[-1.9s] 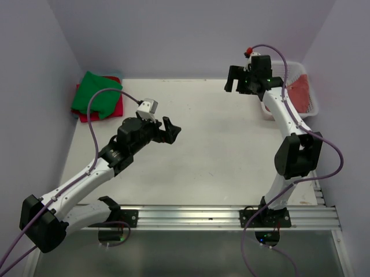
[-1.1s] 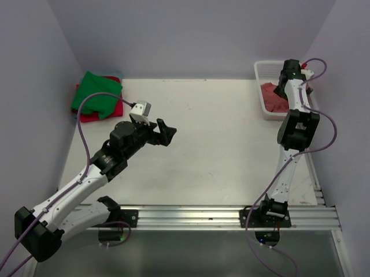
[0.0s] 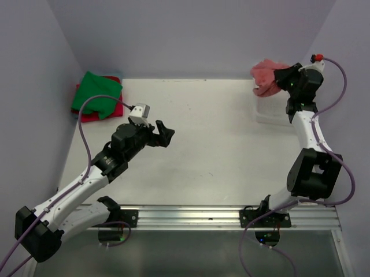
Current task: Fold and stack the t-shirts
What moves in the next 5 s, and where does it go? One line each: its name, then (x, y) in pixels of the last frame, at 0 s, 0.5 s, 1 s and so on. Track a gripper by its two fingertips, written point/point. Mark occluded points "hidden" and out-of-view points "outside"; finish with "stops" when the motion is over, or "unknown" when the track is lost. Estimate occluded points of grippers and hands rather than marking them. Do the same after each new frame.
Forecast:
salmon pink t-shirt: (270, 78) (205, 103) (192, 144) (195, 154) (196, 153) (196, 153) (196, 153) (196, 153) (193, 145) (183, 115) (178, 109)
robot's left gripper: (155, 127)/(174, 130) (138, 123)/(158, 121) (133, 128)/(153, 124) (148, 134)/(168, 133) (171, 140)/(187, 143) (191, 123)/(205, 126) (183, 133)/(197, 135) (185, 140)/(194, 141) (190, 123)/(190, 123) (186, 82)/(186, 82) (179, 51)/(180, 52)
robot's right gripper: (275, 71)/(276, 72) (213, 95)/(213, 95) (197, 148)/(198, 148) (200, 148)/(218, 144) (201, 130)/(220, 128) (206, 133)/(225, 130) (222, 131)/(242, 133) (225, 133)/(244, 136) (227, 135)/(245, 138) (220, 139)/(237, 141) (212, 136)/(229, 138)

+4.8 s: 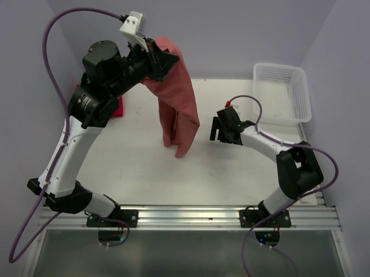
salmon pink t-shirt: (175, 96) (186, 136) (194, 164) (193, 167) (192, 170) (192, 170) (192, 170) (189, 163) (183, 146) (179, 140) (176, 136)
robot's left gripper: (177, 55)/(178, 55) (188, 62)/(190, 63) (186, 85)/(188, 86) (170, 116)/(174, 117) (175, 136)/(178, 136) (182, 142)/(188, 142) (185, 143)/(188, 143) (185, 139)/(185, 139) (173, 92)/(173, 92) (168, 84)/(168, 84) (161, 82)/(161, 82)
robot's right gripper: (214, 137)/(230, 140) (204, 129)/(221, 132) (190, 129)/(203, 132) (184, 142)/(197, 142) (190, 147)/(202, 147) (190, 148)/(203, 147) (191, 149)/(204, 148) (192, 147)/(208, 147) (201, 129)/(220, 131) (191, 130)/(206, 134) (198, 148)/(198, 148)

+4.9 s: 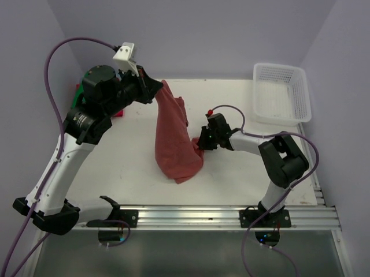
salmon pink t-shirt: (176, 136) (175, 140) (173, 145) (171, 149) (171, 149) (172, 147) (179, 131) (183, 134) (182, 145) (183, 150) (183, 150)
robot's left gripper: (162, 82)/(162, 82) (156, 93)/(156, 93) (139, 102)/(139, 102) (136, 101)/(136, 101) (136, 101)/(136, 101) (134, 101)/(134, 101) (133, 100)/(133, 100) (131, 110)/(131, 110) (143, 163)/(143, 163) (130, 164)/(149, 159) (129, 137)/(144, 133)
robot's right gripper: (196, 147)/(197, 148) (213, 120)/(213, 120) (235, 113)/(236, 113) (224, 143)/(237, 142) (213, 149)/(221, 148) (212, 145)/(212, 145) (222, 94)/(222, 94) (235, 132)/(235, 132) (231, 166)/(232, 166) (224, 169)/(238, 167) (219, 160)/(231, 158)

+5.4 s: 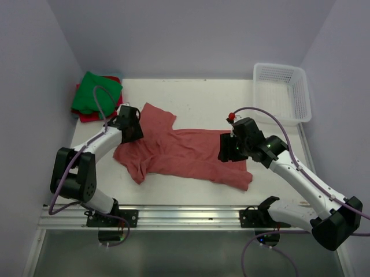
salmon pink t-shirt: (183, 150) (182, 147) (182, 144) stops
robot's left gripper: (129, 139)/(139, 136) (143, 124)/(143, 124) (140, 101)/(140, 101) (143, 169)/(143, 169) (133, 162)/(147, 157) (138, 181)/(149, 178) (139, 178)/(149, 174) (140, 173)/(149, 170) (138, 180)/(147, 177) (140, 178)/(145, 176) (145, 172)/(145, 172)

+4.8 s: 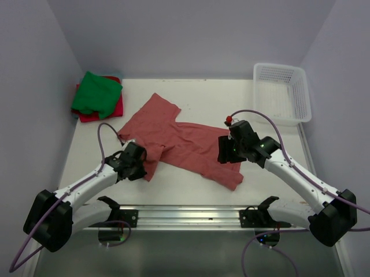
salmon pink t-shirt: (180, 143) (182, 143) (182, 143) (182, 139) (184, 139) (187, 148) (187, 149) (186, 147) (183, 142) (188, 136) (199, 137)
robot's left gripper: (144, 175)/(144, 175) (142, 136)/(142, 136) (137, 127)/(137, 127) (139, 124)/(139, 124) (139, 126)/(139, 126) (139, 126)/(139, 126) (141, 129)/(141, 129) (140, 131)/(140, 131) (139, 133)/(139, 133) (139, 134)/(139, 134) (136, 132)/(136, 132)
robot's right gripper: (219, 159)/(229, 158) (239, 153)/(257, 158) (232, 171)/(243, 178) (235, 167)/(235, 167) (226, 144)/(226, 144) (227, 182)/(245, 181) (228, 174)/(237, 175) (225, 172)/(235, 175) (231, 159)/(231, 159) (238, 106)/(238, 106) (235, 114)/(235, 114)

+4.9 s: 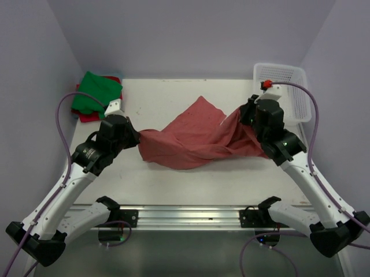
salmon pink t-shirt: (202, 137) (188, 138) (186, 138) (186, 139) (186, 140) (186, 140) (186, 140) (186, 140) (186, 140) (185, 138) (188, 131)
robot's left gripper: (139, 134)/(139, 134) (120, 120)/(120, 120) (116, 120)/(116, 120) (119, 122)/(119, 122) (125, 123)/(125, 123) (129, 122)/(129, 122) (130, 123)/(130, 123) (130, 126)/(130, 126) (132, 127)/(132, 127) (132, 127)/(132, 127) (134, 110)/(134, 110)
robot's right gripper: (242, 106)/(242, 106) (232, 123)/(232, 123) (233, 119)/(235, 119) (228, 116)/(243, 119) (233, 162)/(242, 164) (232, 181)/(239, 182) (227, 179)/(234, 180) (228, 173)/(237, 174) (230, 170)/(237, 170) (233, 168)/(233, 168) (235, 112)/(235, 112)

